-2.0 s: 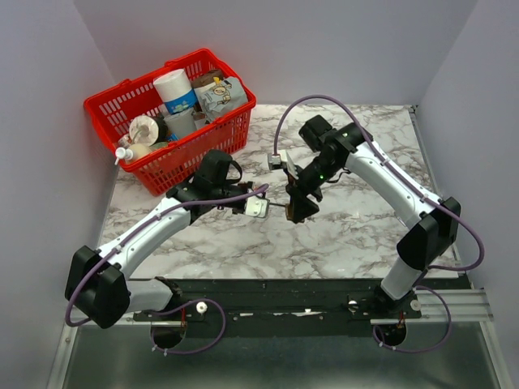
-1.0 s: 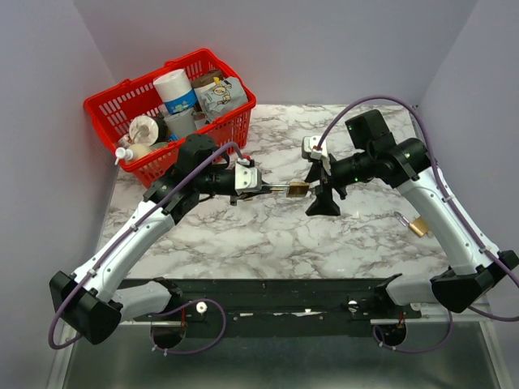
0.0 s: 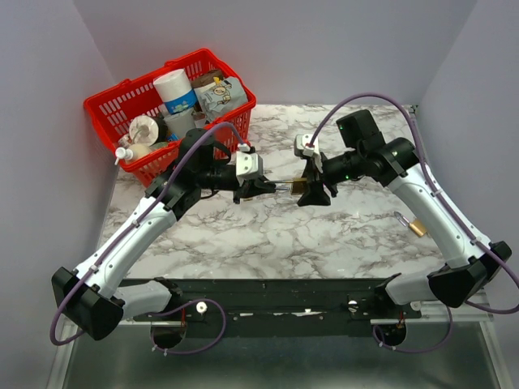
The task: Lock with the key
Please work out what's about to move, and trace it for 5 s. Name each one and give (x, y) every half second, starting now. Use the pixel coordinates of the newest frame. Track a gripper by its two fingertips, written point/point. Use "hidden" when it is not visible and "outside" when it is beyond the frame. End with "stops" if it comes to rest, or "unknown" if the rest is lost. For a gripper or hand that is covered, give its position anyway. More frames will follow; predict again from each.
medium brass padlock: (288, 186) (287, 182) (285, 178) (284, 183) (283, 185) (284, 184) (287, 181) (289, 181) (291, 185) (288, 192) (296, 153)
robot's left gripper: (277, 189)/(277, 189) (276, 186)/(276, 186) (273, 184)/(273, 184) (273, 187)/(273, 187) (267, 185)/(267, 199) (269, 189)/(269, 189) (274, 190)/(274, 190) (281, 188)/(281, 188) (283, 192)/(283, 192) (276, 198)/(276, 198) (261, 136)/(277, 153)
robot's right gripper: (297, 204)/(297, 187) (292, 196)/(292, 184) (290, 192)/(290, 182) (291, 192)/(291, 187) (291, 195)/(291, 189) (291, 194)/(291, 188) (292, 191)/(292, 186) (291, 190)/(292, 185) (296, 197)/(296, 192) (295, 206)/(294, 201) (298, 170)/(300, 167)

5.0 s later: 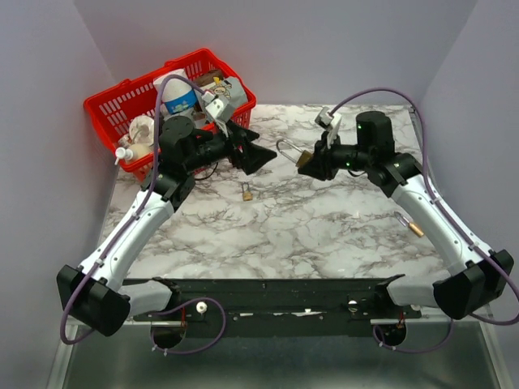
medium brass padlock: (296, 153) (308, 134) (309, 134) (304, 140) (304, 139) (302, 139) (298, 139) stops
silver keys of medium padlock: hidden hidden (320, 165) hidden (315, 169) hidden (311, 157) (310, 162) stops
robot's left gripper: (261, 136)/(277, 152) (281, 132)/(297, 124) (296, 136)/(309, 125) (303, 135)/(312, 126) (304, 139)/(314, 130) (304, 137)/(311, 130) (296, 134)/(303, 126) (296, 138)/(303, 130) (294, 137)/(301, 129) (294, 130)/(302, 121) (293, 136)/(301, 127)
robot's right gripper: (298, 170)/(300, 167) (305, 150)/(309, 147) (305, 148)/(309, 145) (301, 152)/(305, 150) (301, 150)/(306, 148) (298, 152)/(309, 145) (306, 159)/(316, 153) (304, 159)/(309, 155) (306, 156)/(306, 156) (308, 152)/(308, 152) (306, 158)/(306, 158)

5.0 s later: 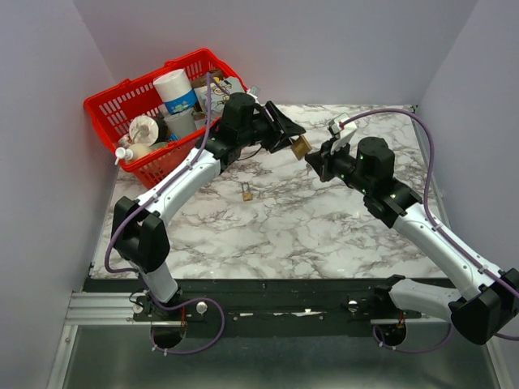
medium brass padlock: (298, 142) (283, 119) (289, 168) (283, 181) (280, 189) stops
silver keys of medium padlock: (309, 164) (307, 188) (319, 178) (320, 185) (321, 190) (322, 189) (323, 189) (323, 188) (310, 180) (303, 192) (301, 197)
robot's left gripper: (293, 136)/(301, 127) (269, 100)/(276, 89) (284, 161)/(297, 159) (270, 194)/(283, 192) (273, 189)/(285, 187) (273, 184)/(285, 183) (269, 184)/(289, 181) (272, 165)/(296, 164) (258, 132)/(285, 136) (234, 139)/(259, 145) (235, 145)/(259, 151)
robot's right gripper: (306, 158)/(306, 158) (302, 185)/(302, 185) (320, 177)/(320, 177) (322, 180)/(322, 180) (323, 183)/(323, 183) (324, 183)/(324, 183) (324, 184)/(324, 184) (328, 179)/(328, 179) (311, 176)/(311, 176) (301, 184)/(301, 184) (298, 188)/(303, 190)

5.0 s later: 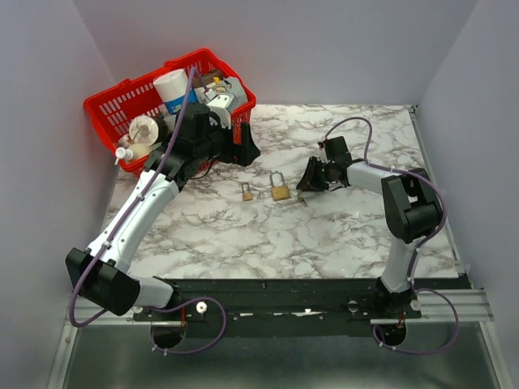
large brass padlock: hidden (414, 224) (414, 224) (414, 224) (414, 224) (411, 223) (395, 213) (371, 203) (343, 202) (326, 198) (320, 189)
robot's left gripper: (235, 145)/(259, 152) (238, 141)/(261, 150) (246, 139)/(267, 153) (250, 139)/(270, 153) (249, 138)/(269, 152) (250, 139)/(270, 152) (250, 140)/(271, 151) (278, 151)/(292, 162) (312, 186)/(316, 203) (319, 198)/(319, 203) (315, 194)/(315, 194)
robot's right gripper: (297, 187)/(303, 189) (303, 169)/(323, 163) (375, 206)/(396, 195) (404, 223)/(424, 211) (410, 230)/(429, 218) (411, 232)/(428, 221) (410, 227)/(424, 217) (376, 210)/(386, 196) (342, 208)/(348, 192) (335, 208)/(340, 191) (331, 205)/(338, 183)

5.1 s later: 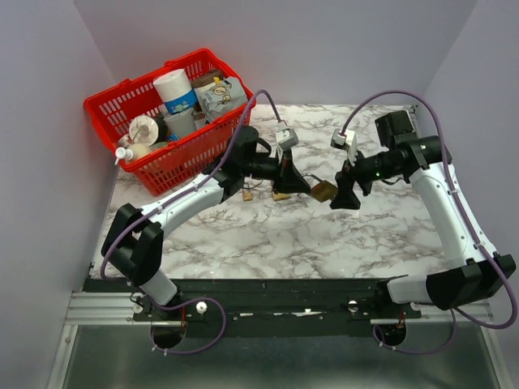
large brass padlock: (319, 188) (317, 180) (317, 178) (316, 177) (314, 179) (314, 182) (311, 185) (309, 179) (307, 177) (305, 174) (305, 169)
robot's left gripper: (312, 189)/(312, 189) (307, 179)/(307, 179) (308, 177)/(308, 177) (309, 176)/(309, 176) (303, 165)/(304, 175) (298, 175)/(298, 183) (297, 180)/(297, 180) (295, 176)/(295, 177) (297, 173)/(297, 174) (297, 170)/(297, 171) (299, 166)/(299, 167)
robot's right gripper: (330, 205)/(338, 183) (327, 195)/(336, 171) (322, 193)/(327, 173) (316, 185)/(317, 182) (317, 190)/(318, 186) (317, 192)/(317, 188) (315, 195)/(315, 191) (311, 190)/(312, 186) (307, 189)/(308, 185) (303, 184)/(305, 181) (302, 180)/(303, 177)

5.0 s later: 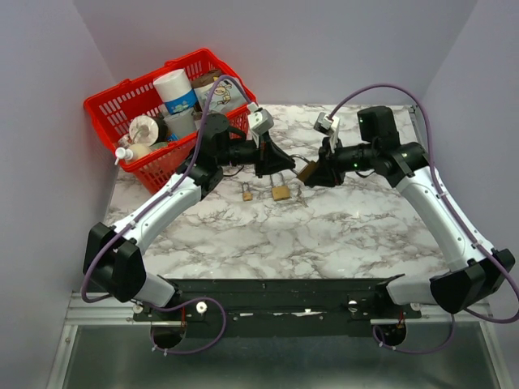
large brass padlock: (305, 169) (305, 165) (304, 163) (301, 169) (302, 169) (302, 166) (306, 156) (306, 150) stops
robot's left gripper: (299, 166)/(299, 167) (298, 159)/(298, 159) (297, 153)/(297, 153) (298, 156)/(298, 156) (299, 156)/(299, 156) (298, 147)/(300, 154) (287, 137)/(302, 141) (297, 135)/(316, 131) (305, 144)/(323, 139) stops
robot's right gripper: (302, 180)/(303, 177) (302, 177)/(304, 174) (301, 174)/(303, 170) (303, 176)/(310, 157) (303, 184)/(305, 170) (302, 175)/(303, 173) (306, 162)/(307, 161) (305, 159)/(307, 157) (309, 156)/(311, 154) stops

